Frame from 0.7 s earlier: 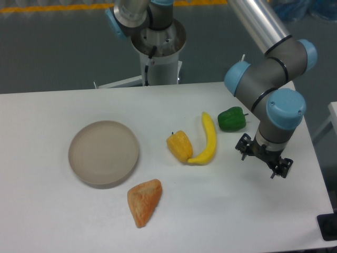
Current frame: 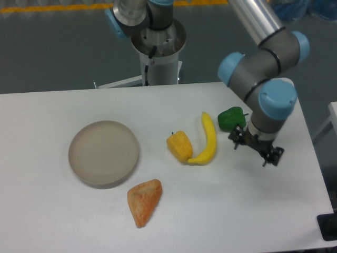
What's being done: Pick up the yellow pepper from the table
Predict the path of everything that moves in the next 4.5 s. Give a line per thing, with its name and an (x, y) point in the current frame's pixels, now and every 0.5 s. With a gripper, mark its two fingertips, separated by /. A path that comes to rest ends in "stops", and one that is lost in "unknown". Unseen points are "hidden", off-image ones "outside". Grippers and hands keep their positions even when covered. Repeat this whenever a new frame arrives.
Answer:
yellow bell pepper: (180, 146) (180, 146) (180, 146) (180, 146) (181, 145) (183, 145) (218, 146) (239, 150) (241, 150) (257, 144)
gripper: (267, 170)/(240, 153) (242, 135)/(214, 127) (214, 139)/(186, 137) (193, 145)/(166, 144) (191, 144)/(165, 144) (180, 141)/(180, 141) (219, 143)/(218, 143) (242, 146)/(241, 146) (241, 150)/(239, 150) (256, 140)/(254, 139)

